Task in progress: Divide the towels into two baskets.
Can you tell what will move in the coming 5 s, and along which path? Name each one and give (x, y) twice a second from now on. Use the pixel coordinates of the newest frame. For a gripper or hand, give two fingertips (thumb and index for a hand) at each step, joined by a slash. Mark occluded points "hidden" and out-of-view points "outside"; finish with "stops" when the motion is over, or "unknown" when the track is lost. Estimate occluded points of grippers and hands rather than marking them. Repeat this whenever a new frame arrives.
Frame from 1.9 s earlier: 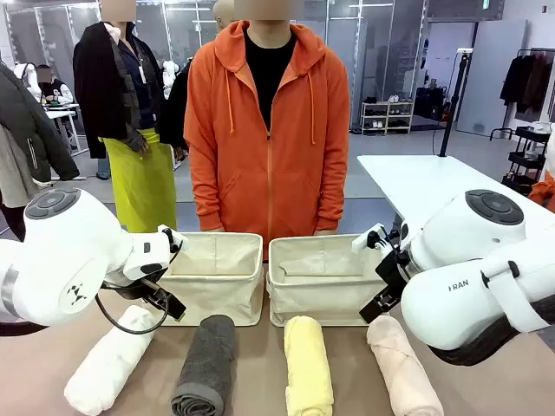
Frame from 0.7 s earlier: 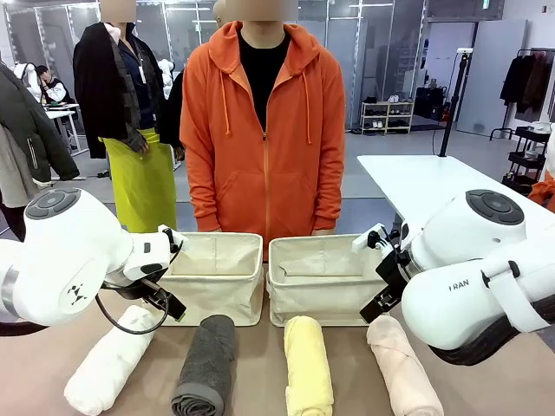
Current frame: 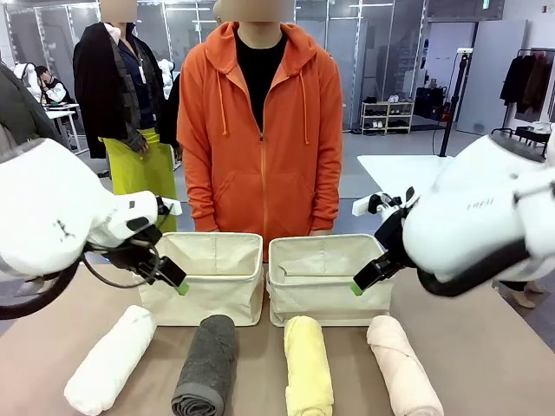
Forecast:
hand on the left: (218, 248)/(212, 261) (217, 248)/(211, 261) (217, 248)/(211, 261) (219, 248)/(212, 261) (211, 231)/(204, 247) (204, 214)/(196, 233) (205, 212)/(197, 230) (208, 213)/(200, 231) (195, 210)/(188, 229) (193, 212)/(187, 231) (193, 214)/(188, 232)
hand on the right: (310, 248)/(317, 261) (310, 248)/(316, 261) (310, 248)/(316, 261) (310, 248)/(317, 261) (321, 245)/(327, 259) (331, 242)/(337, 256) (333, 243)/(339, 256) (334, 244)/(340, 257) (316, 244)/(322, 258) (308, 243)/(314, 257) (307, 242)/(313, 256)
robot's left gripper: (186, 292)/(158, 280) (149, 261)/(140, 270) (72, 255)/(65, 279) outside outside outside outside outside (42, 256)/(22, 275) (84, 294)/(57, 299) (114, 317)/(85, 317)
robot's right gripper: (386, 275)/(357, 290) (393, 261)/(378, 254) (474, 265)/(470, 240) outside outside stops

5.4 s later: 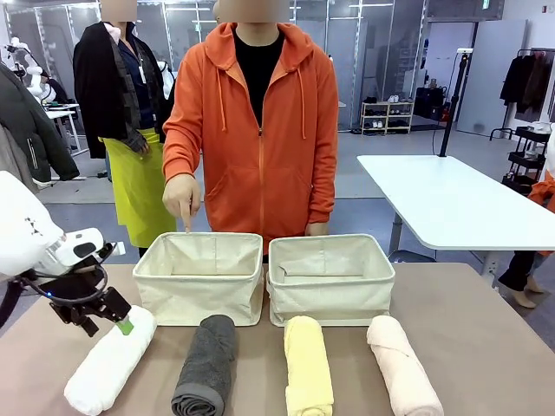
rolled white towel: (111, 360) (109, 360) (110, 361) (109, 331) (106, 315) (107, 310) (129, 283) (175, 246) (193, 243) (198, 255) (198, 258)
hand on the left: (193, 215)/(188, 234) (195, 215)/(190, 234) (197, 217)/(191, 235) (198, 219)/(194, 237) (201, 220)/(197, 239) (204, 222)/(199, 241) (207, 222)/(202, 242) (211, 220)/(206, 241) (219, 199)/(213, 217) (222, 233)/(216, 247) (224, 247)/(217, 260)
robot's left gripper: (127, 332)/(96, 332) (138, 348)/(109, 347) (134, 355)/(121, 354) (137, 331)/(125, 328) (127, 312)/(124, 301) (134, 311)/(136, 296) (139, 304)/(141, 289) (192, 254)/(198, 242) (207, 249)/(212, 238) (210, 263)/(215, 253) (206, 270)/(214, 252)

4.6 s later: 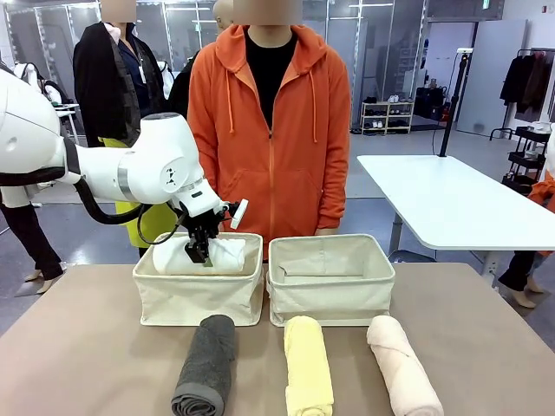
rolled white towel: (199, 257) (198, 258) (212, 276) stops
robot's left gripper: (210, 265)/(215, 255) (204, 270)/(215, 248) (205, 266)/(216, 242) (206, 266)/(217, 242) (206, 266)/(217, 242) (199, 252)/(206, 230) (137, 250)/(137, 237) (51, 254)/(52, 262) outside/(1, 299) outside/(8, 310) outside/(3, 310)

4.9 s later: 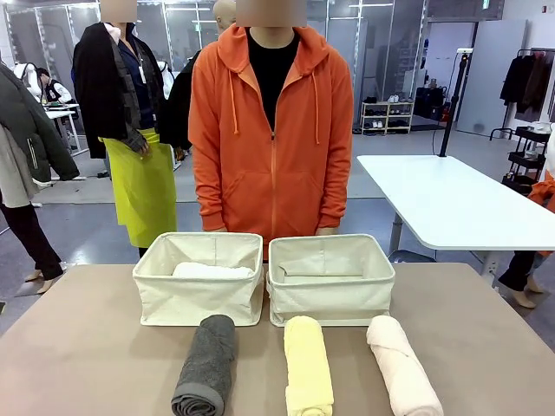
hand on the left: (227, 246)/(221, 259) (236, 243)/(230, 256) (228, 241)/(222, 254) (226, 239)/(220, 253) (222, 239)/(217, 253) (218, 241)/(213, 254) stops
hand on the right: (316, 245)/(322, 258) (329, 200)/(334, 218) (329, 214)/(340, 234) (333, 218)/(344, 239) (332, 220)/(343, 241) (328, 221)/(340, 242) stops
robot's right gripper: outside outside outside outside (479, 290)/(453, 278) (443, 311)/(408, 309) (429, 328)/(391, 327) (423, 347)/(385, 349) (415, 358)/(383, 361) (405, 364)/(392, 365) (407, 356)/(393, 358)

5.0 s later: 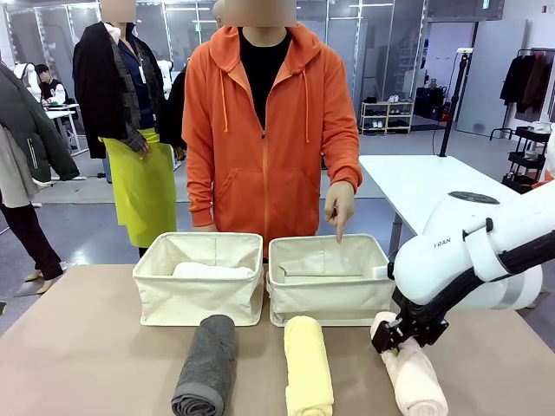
rolled pale pink towel: (408, 367) (414, 343) (419, 319) (421, 294) (370, 261) (340, 249) (331, 263) (323, 275) (322, 279) stops
hand on the right: (327, 220)/(339, 244) (326, 219)/(338, 243) (325, 219)/(336, 242) (323, 218)/(335, 241) (323, 217)/(334, 239) (319, 226)/(328, 244) (317, 237)/(324, 252) (315, 245)/(321, 258) stops
robot's right gripper: (407, 356)/(393, 358) (412, 301)/(398, 306) (405, 289)/(397, 298) (404, 283)/(396, 293) (343, 243)/(344, 254) (326, 245)/(329, 255) (321, 251)/(326, 267) (321, 249)/(328, 274) (322, 244)/(328, 271) stops

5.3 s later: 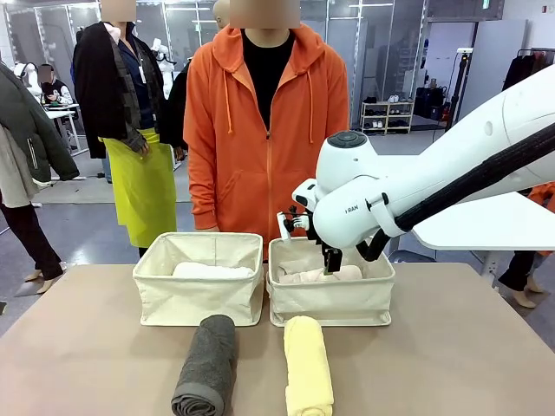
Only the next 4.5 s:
hand on the left: (219, 245)/(213, 258) (220, 245)/(214, 258) (223, 244)/(217, 257) (226, 244)/(220, 257) (228, 244)/(222, 257) (230, 243)/(224, 256) (231, 243)/(225, 256) (225, 242)/(219, 255) (217, 241)/(211, 255) (209, 240)/(204, 254)
hand on the right: (317, 245)/(323, 258) (318, 245)/(324, 258) (319, 244)/(325, 257) (319, 242)/(325, 256) (321, 235)/(327, 251) (323, 226)/(330, 245) (325, 218)/(333, 239) (323, 216)/(332, 238) (321, 216)/(330, 240) (318, 216)/(327, 241)
robot's right gripper: (322, 241)/(328, 269) (345, 233)/(341, 260) (442, 271)/(433, 285) (540, 309)/(545, 299) outside outside outside outside (497, 317)/(481, 286) (393, 320)/(368, 293)

